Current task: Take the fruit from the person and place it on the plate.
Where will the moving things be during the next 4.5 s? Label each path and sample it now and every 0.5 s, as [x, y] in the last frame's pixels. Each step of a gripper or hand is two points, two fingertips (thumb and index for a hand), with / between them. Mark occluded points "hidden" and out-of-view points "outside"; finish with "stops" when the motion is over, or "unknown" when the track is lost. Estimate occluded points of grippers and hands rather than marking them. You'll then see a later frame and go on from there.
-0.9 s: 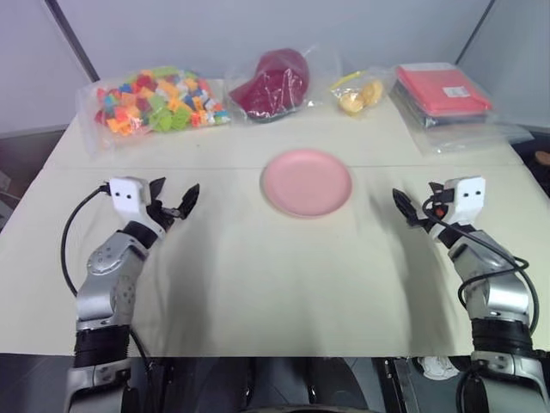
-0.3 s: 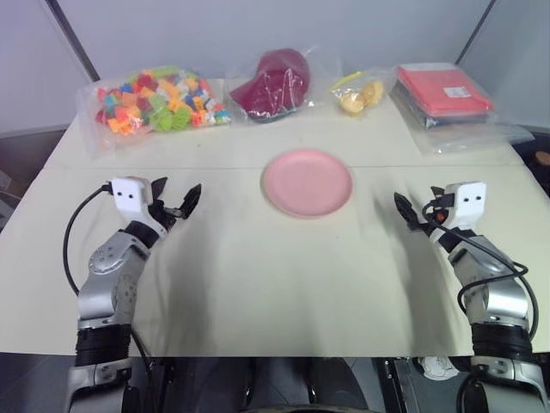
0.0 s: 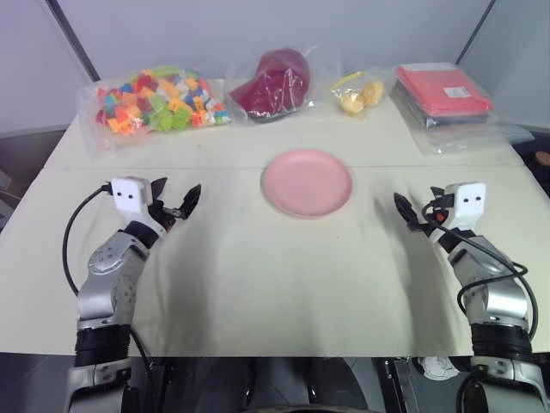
orange fruit: hidden hidden [297, 90] [283, 108] [271, 123] [272, 124] [269, 125] [272, 134] [285, 155] [298, 176]
left gripper: [167, 177]/[201, 183] [168, 177]/[201, 184] [167, 181]/[200, 188] [167, 182]/[200, 189] [168, 183]/[201, 192] [227, 136]/[258, 149] [251, 114]/[287, 129] [260, 120]/[294, 133] [277, 135]/[307, 150] [295, 151]/[321, 167]
right gripper: [394, 192]/[431, 187] [395, 195]/[431, 190] [394, 196]/[431, 191] [389, 196]/[420, 186] [390, 190]/[417, 176] [380, 190]/[408, 177] [376, 191]/[404, 178] stops
human hand: outside outside [300, 69]/[285, 77] [284, 87]/[274, 94] [269, 104]/[264, 111] [270, 105]/[265, 112] [266, 105]/[265, 114] [263, 106]/[265, 116] outside outside

